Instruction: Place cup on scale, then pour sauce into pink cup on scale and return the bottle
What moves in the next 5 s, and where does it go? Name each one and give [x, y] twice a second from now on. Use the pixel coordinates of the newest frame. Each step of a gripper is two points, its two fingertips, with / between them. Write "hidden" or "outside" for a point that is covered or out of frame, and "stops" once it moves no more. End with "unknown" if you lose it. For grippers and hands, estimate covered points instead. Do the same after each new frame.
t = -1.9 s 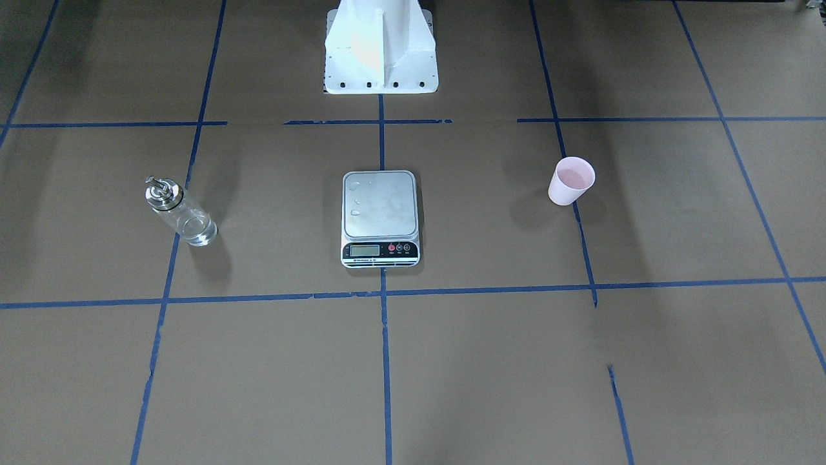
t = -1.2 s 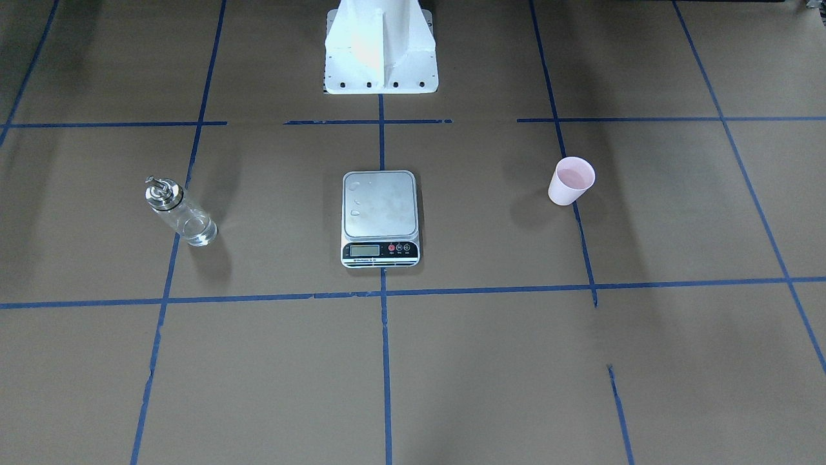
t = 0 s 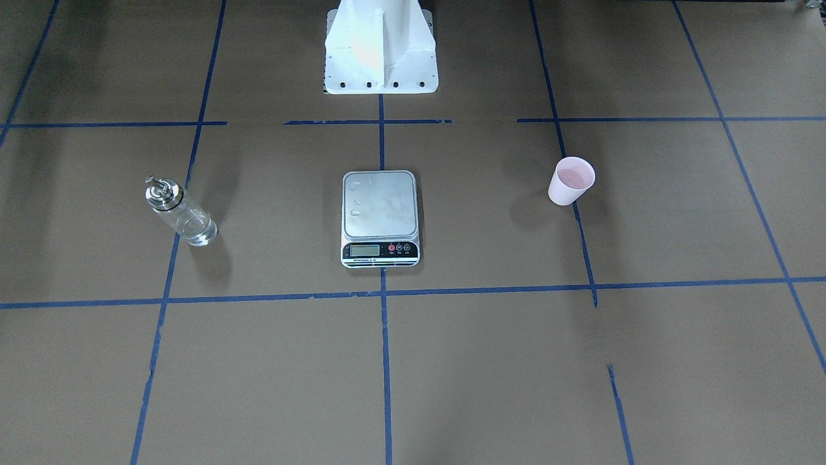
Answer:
pink plastic cup: [570, 181] [570, 181] [570, 181] [570, 180] [569, 180] [568, 179] [538, 175] [480, 172] [401, 191] [387, 195] [376, 197]
right gripper: outside outside outside [636, 183]/[677, 198] [616, 180]/[642, 190] [595, 177]/[607, 182] [557, 173]/[562, 176] [500, 171]/[505, 174] [419, 190]/[424, 193] [405, 194]/[410, 196] [394, 196]/[401, 199]

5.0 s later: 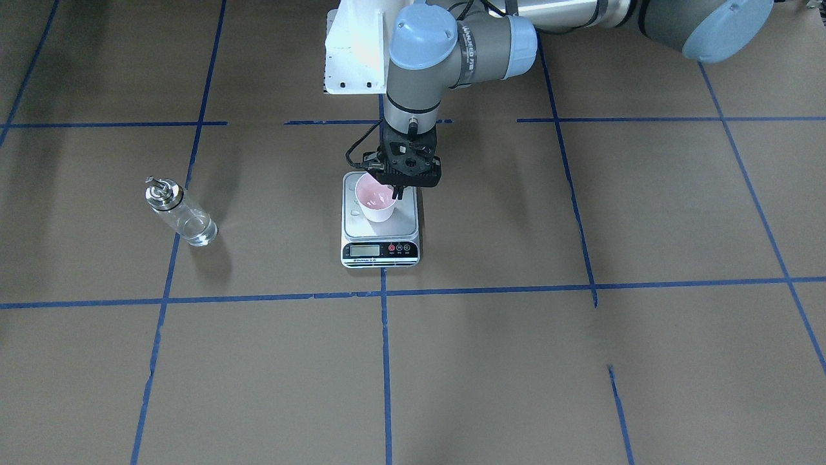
left gripper: outside outside outside outside outside [61, 139]/[117, 124] [81, 147]/[137, 133] [118, 160]/[172, 151] [156, 174]/[208, 168] [162, 187]/[216, 184] [152, 201]/[208, 198]
right gripper: [394, 196]/[400, 199] [393, 185]/[419, 189] [391, 173]/[438, 180] [452, 152]/[508, 166] outside outside outside outside outside outside outside

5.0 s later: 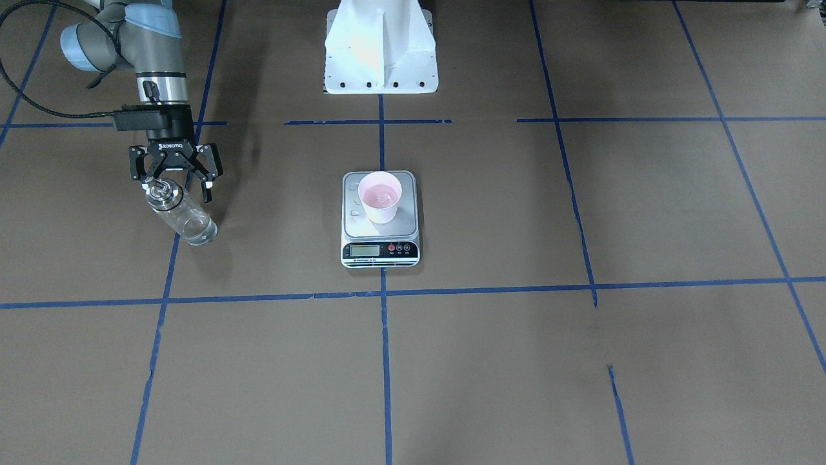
clear glass bottle with metal spout: [182, 213] [182, 213] [182, 213] [182, 213] [182, 213] [182, 213] [182, 213] [184, 211] [186, 210] [188, 207] [198, 200]
left gripper: [151, 201]/[208, 199] [150, 204]/[207, 203] [150, 205]/[207, 203] [150, 205]/[208, 204] [149, 208]/[207, 207] [149, 211]/[207, 210] [148, 214]/[207, 213] [153, 217]/[207, 215] [158, 220]/[207, 217] [164, 222]/[209, 218] [175, 215]/[221, 211]

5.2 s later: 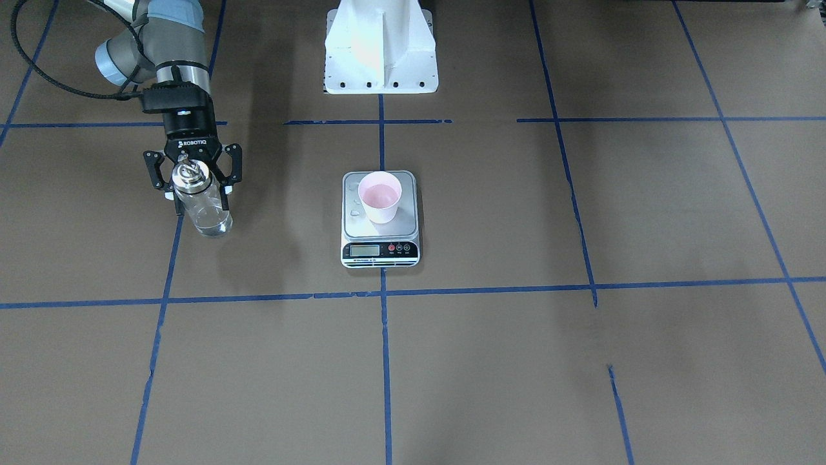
clear glass bottle with metal spout: [201, 198] [226, 199] [250, 201] [271, 203] [269, 201] [269, 197] [272, 189] [274, 184] stops
left gripper: [179, 213]/[226, 208] [206, 213]/[251, 211] [233, 213]/[276, 214] [258, 212]/[297, 217] [268, 207]/[292, 220] [276, 201]/[288, 219] [283, 194]/[286, 213] [288, 189]/[285, 209] stops

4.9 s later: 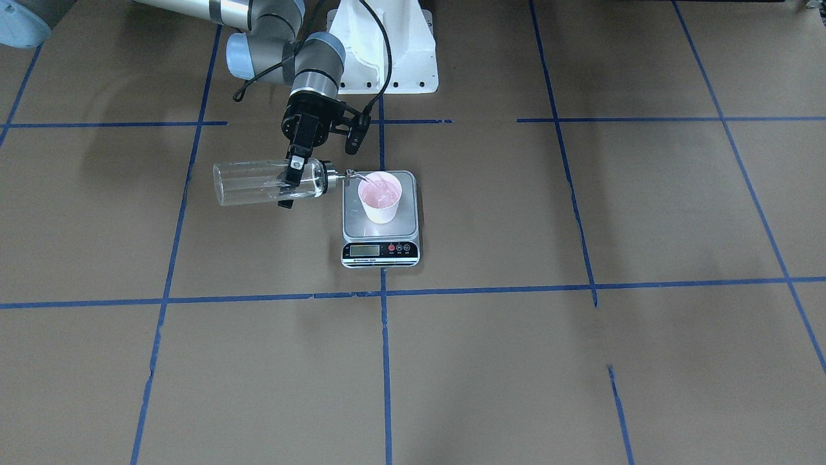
clear glass bottle with metal spout: [275, 181] [275, 182] [277, 183] [283, 185] [290, 187] [295, 178] [299, 167] [281, 175] [243, 187] [203, 197] [179, 205]
left gripper: [292, 185]/[285, 207] [291, 185]/[286, 207] [291, 185]/[289, 206] [293, 188]/[300, 206] [295, 190]/[311, 205] [289, 186]/[318, 193] [282, 182]/[324, 180] [259, 192]/[306, 187] [221, 203]/[266, 198] [182, 213]/[225, 208] [158, 220]/[199, 216]

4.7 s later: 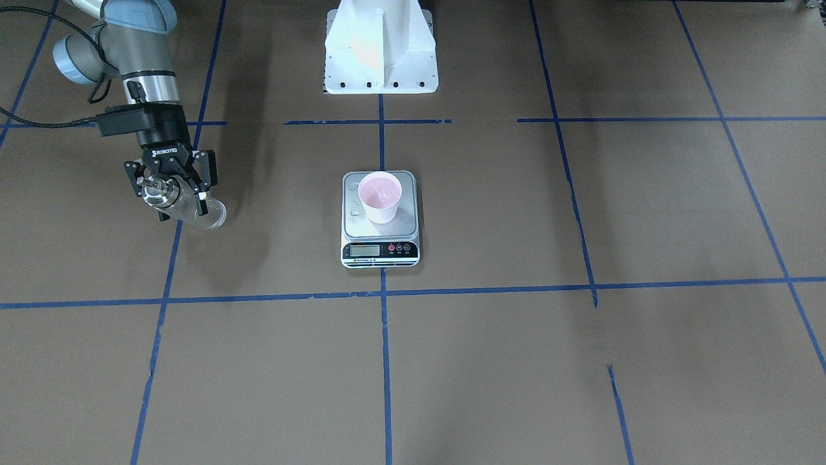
clear glass bottle with metal spout: [183, 203] [175, 207] [166, 211] [167, 211] [171, 211] [175, 211] stops
left gripper: [163, 218]/[204, 213] [153, 222]/[195, 218] [142, 225]/[186, 223] [143, 226]/[186, 224] [147, 225]/[190, 224] [148, 224]/[194, 222] [145, 222]/[199, 220] [145, 217]/[203, 215] [149, 208]/[208, 206] [149, 200]/[209, 197] [97, 200]/[158, 195]

